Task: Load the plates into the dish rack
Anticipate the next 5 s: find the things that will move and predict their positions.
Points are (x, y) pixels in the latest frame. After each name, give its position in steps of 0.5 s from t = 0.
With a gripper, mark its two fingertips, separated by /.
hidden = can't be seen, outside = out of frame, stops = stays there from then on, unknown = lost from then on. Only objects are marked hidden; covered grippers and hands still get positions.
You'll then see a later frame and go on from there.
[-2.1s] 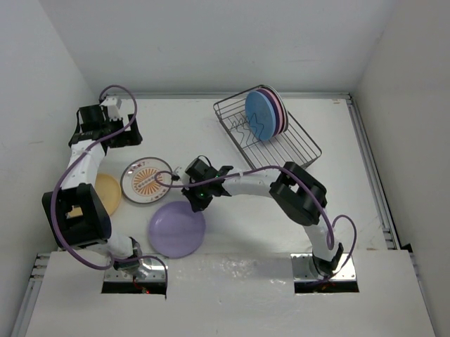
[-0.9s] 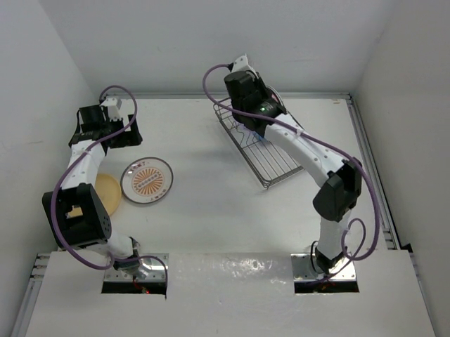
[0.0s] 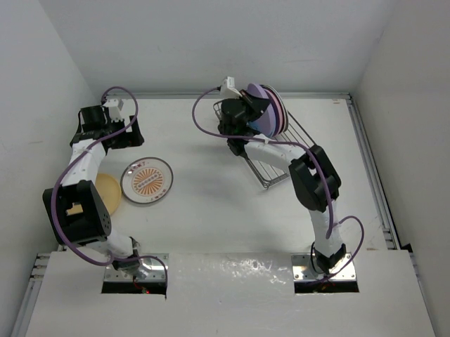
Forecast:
purple plate: (261, 110) (255, 117) stops
white plate with orange sunburst: (147, 180) (147, 180) (147, 180) (147, 180) (147, 180) (147, 180) (148, 179) (169, 164) (204, 99) (251, 116) (247, 113)
robot's left gripper: (120, 141)/(142, 139) (120, 141)/(142, 140) (120, 142)/(142, 140) (91, 148)/(114, 142) (67, 182)/(87, 171) (69, 179)/(89, 168) (72, 180)/(91, 169) (68, 174)/(87, 163) (76, 162)/(94, 152) stops
robot's right gripper: (270, 99)/(270, 99) (267, 111)/(267, 111) (265, 113)/(269, 111) (223, 107)/(241, 93) (175, 149)/(187, 140) (172, 174)/(179, 174) (171, 174)/(172, 174) (190, 157)/(190, 157) (235, 86)/(235, 86) (259, 104)/(259, 104) (260, 94)/(260, 94)

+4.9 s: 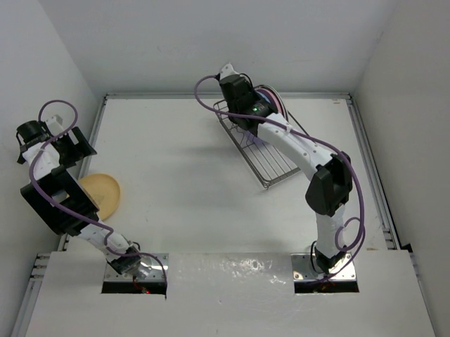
yellow plate: (95, 197) (95, 197) (95, 197) (95, 197) (95, 197) (96, 196) (109, 187) (127, 151) (153, 139) (160, 136) (174, 127)
robot's left gripper: (77, 162)/(95, 152) (77, 162)/(95, 152) (78, 162)/(95, 152) (62, 177)/(83, 166) (60, 215)/(80, 203) (74, 221)/(85, 214) (80, 208)/(80, 208) (100, 152)/(100, 152) (127, 132)/(127, 132) (134, 128)/(134, 128) (135, 126)/(136, 126)
robot's right gripper: (260, 94)/(260, 94) (255, 99)/(255, 99) (254, 108)/(255, 107) (242, 113)/(257, 101) (220, 109)/(235, 95) (222, 112)/(236, 95) (219, 111)/(232, 93) (193, 125)/(207, 107) (203, 117)/(217, 102) (183, 120)/(194, 113) (182, 123)/(182, 123)

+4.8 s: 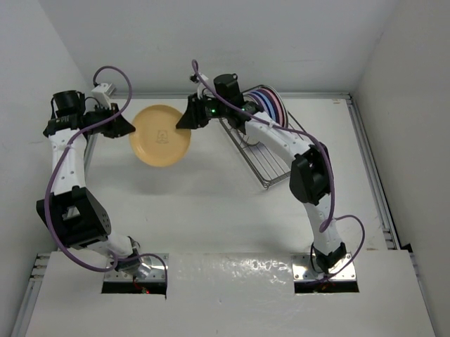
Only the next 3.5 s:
yellow plate: (160, 136) (192, 116) (222, 107) (244, 112) (244, 117) (241, 124) stops
robot's left gripper: (134, 128)/(134, 128) (122, 123)/(141, 125) (108, 125)/(131, 124) stops
robot's right gripper: (178, 125)/(180, 123) (192, 117)/(192, 117) (250, 82)/(250, 82) (256, 93)/(257, 93) (254, 102)/(255, 101) (249, 112)/(253, 109) (254, 96)/(277, 85) (329, 130)/(353, 139)

